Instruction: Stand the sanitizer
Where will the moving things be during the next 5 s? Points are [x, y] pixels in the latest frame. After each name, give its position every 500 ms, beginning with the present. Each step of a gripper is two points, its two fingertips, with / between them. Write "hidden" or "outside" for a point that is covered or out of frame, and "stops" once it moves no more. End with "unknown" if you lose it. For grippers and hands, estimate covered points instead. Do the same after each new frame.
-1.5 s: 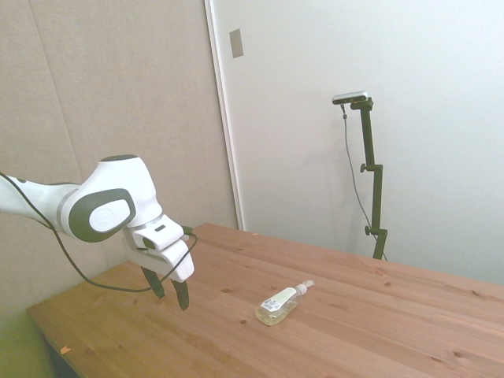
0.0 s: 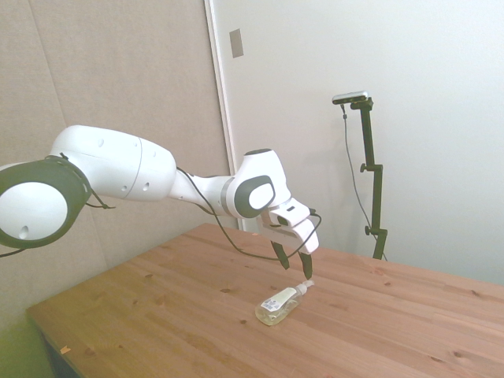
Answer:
clear sanitizer pump bottle: [281, 305] [281, 305] [281, 305] [282, 305] [286, 307] [293, 284] [306, 263] [319, 257] [316, 266] stops
gripper: [309, 276]/[289, 267] [317, 289]/[298, 278] [318, 292]/[302, 282] [315, 292]/[305, 286] [317, 292]/[315, 291] [317, 258]/[315, 257] [317, 231]/[315, 230] [321, 227]/[320, 226] [319, 236]/[318, 235] [319, 240]/[316, 237] [306, 247]/[296, 236]

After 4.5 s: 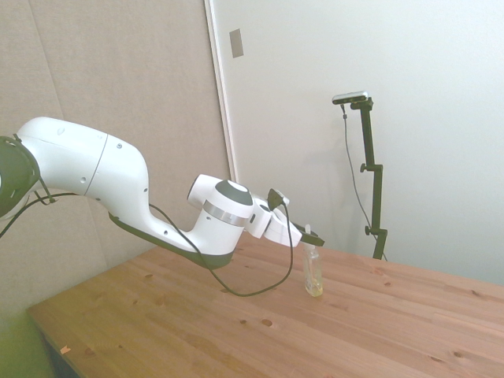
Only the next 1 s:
gripper: [319, 240]/[316, 237] [306, 247]/[296, 236] [271, 266]/[255, 255]

